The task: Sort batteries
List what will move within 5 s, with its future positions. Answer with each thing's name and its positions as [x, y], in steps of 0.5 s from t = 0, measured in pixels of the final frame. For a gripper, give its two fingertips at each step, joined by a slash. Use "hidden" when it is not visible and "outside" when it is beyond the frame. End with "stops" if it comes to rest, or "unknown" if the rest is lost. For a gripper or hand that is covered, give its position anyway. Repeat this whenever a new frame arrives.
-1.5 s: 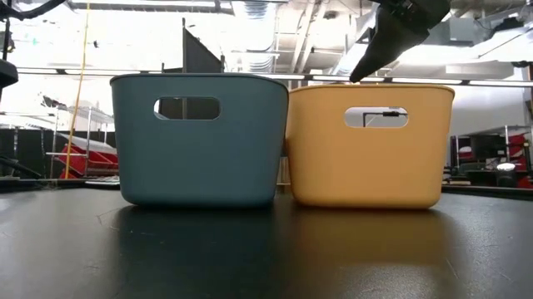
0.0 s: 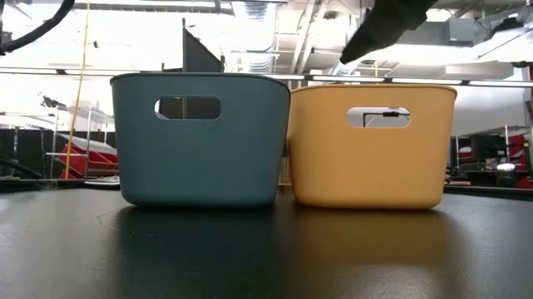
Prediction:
left gripper: outside outside [37, 91]/[34, 86] outside [187, 86]/[194, 83] [190, 117]/[205, 112] [198, 68]/[206, 65] outside [157, 54]/[156, 50] [147, 64]/[146, 61] [138, 70]/[137, 66]
right gripper: [344, 64]/[341, 60] [343, 49]/[339, 44] [344, 48]/[341, 42] [345, 46]/[341, 40] [348, 33]/[345, 28] [348, 28]/[345, 23] outside outside [382, 56]/[383, 53] [406, 71]/[406, 67] [417, 81]/[418, 77]

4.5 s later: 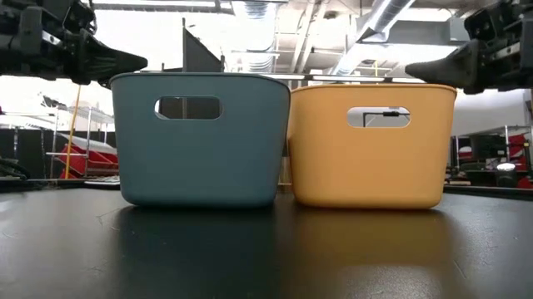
left gripper: [147, 64]/[146, 61] [138, 70]/[137, 66] stops
right gripper: [406, 71]/[406, 67] [417, 81]/[418, 77] stops

